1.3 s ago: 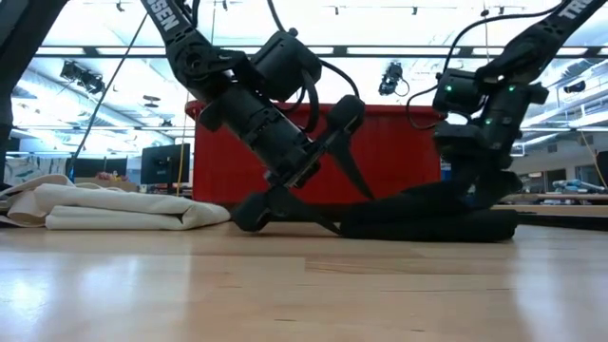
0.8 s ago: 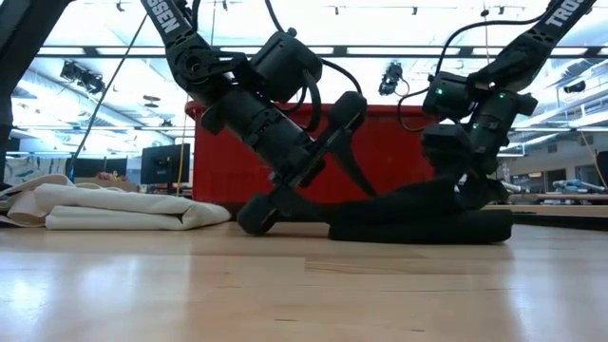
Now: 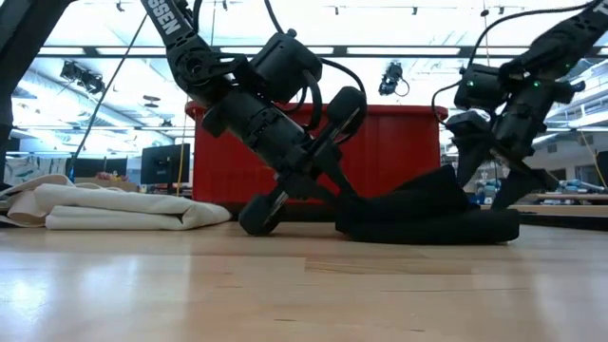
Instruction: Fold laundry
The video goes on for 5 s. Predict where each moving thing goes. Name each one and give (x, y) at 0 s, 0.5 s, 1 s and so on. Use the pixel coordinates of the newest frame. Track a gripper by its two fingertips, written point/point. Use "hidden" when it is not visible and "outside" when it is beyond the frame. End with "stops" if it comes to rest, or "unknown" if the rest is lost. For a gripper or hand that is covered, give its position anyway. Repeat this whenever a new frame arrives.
folded black cloth: (430, 213) (433, 211) (436, 208) (439, 206) (428, 186) (417, 166) (391, 129) (366, 120) (340, 110) hidden hidden
robot's left gripper: (365, 215)/(365, 215) (375, 204)/(376, 202) (374, 204)/(375, 202) (374, 202)/(375, 201) (376, 196)/(377, 194) (390, 154)/(390, 153) (360, 93)/(360, 93) (338, 57)/(338, 57) (314, 101)/(314, 101) (315, 135)/(317, 131) (313, 145)/(323, 132)
robot's right gripper: (458, 187)/(492, 213) (448, 201)/(494, 231) (423, 191)/(462, 226) (417, 190)/(456, 227) (424, 214)/(441, 228) (398, 173)/(401, 178) (374, 74)/(375, 78) (369, 49)/(371, 53) (361, 91)/(362, 94) (356, 111)/(363, 121) (376, 97)/(393, 111)

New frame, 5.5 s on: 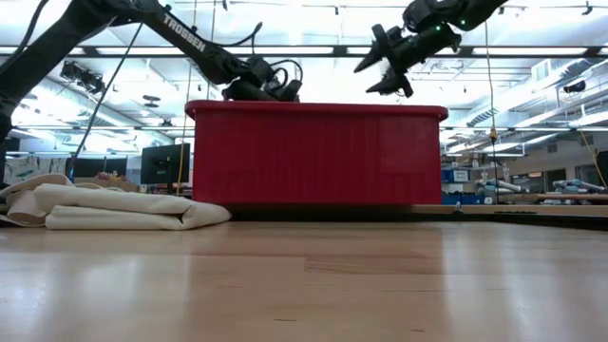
robot's left gripper: (304, 140)/(314, 125) (289, 126)/(303, 109) (258, 86)/(275, 72) (257, 64)/(272, 51) (230, 74)/(247, 56) (204, 116)/(218, 98) (190, 128)/(202, 114) (191, 125)/(199, 116) (210, 62)/(212, 52) (198, 85)/(196, 83) (189, 97)/(184, 93)
robot's right gripper: (355, 72)/(366, 91) (355, 32)/(361, 57) outside/(393, 18) outside (476, 26)/(487, 52) (479, 78)/(487, 107) (478, 101)/(485, 127) (479, 105)/(489, 132) (483, 48)/(483, 73) (477, 65)/(476, 86) (478, 88)/(469, 109)

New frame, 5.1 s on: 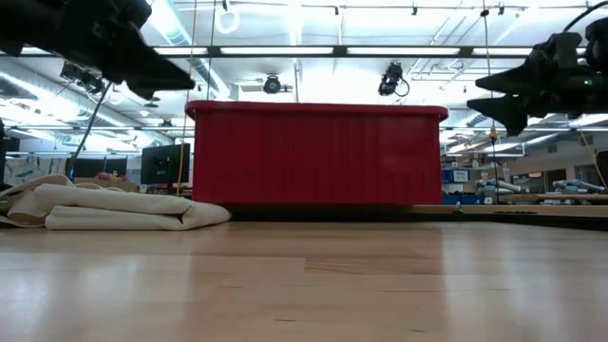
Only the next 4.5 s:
robot's left gripper: (194, 89)/(189, 84) (234, 72)/(233, 64) (246, 68)/(243, 59) (219, 89)/(214, 82) (214, 105)/(211, 97) (211, 106)/(208, 98) (166, 106)/(159, 99) (159, 67)/(151, 55) (151, 48)/(142, 35) (151, 48)/(142, 34)
robot's right gripper: (477, 84)/(468, 105) (471, 83)/(464, 104) (493, 48)/(470, 73) (498, 42)/(472, 67) stops

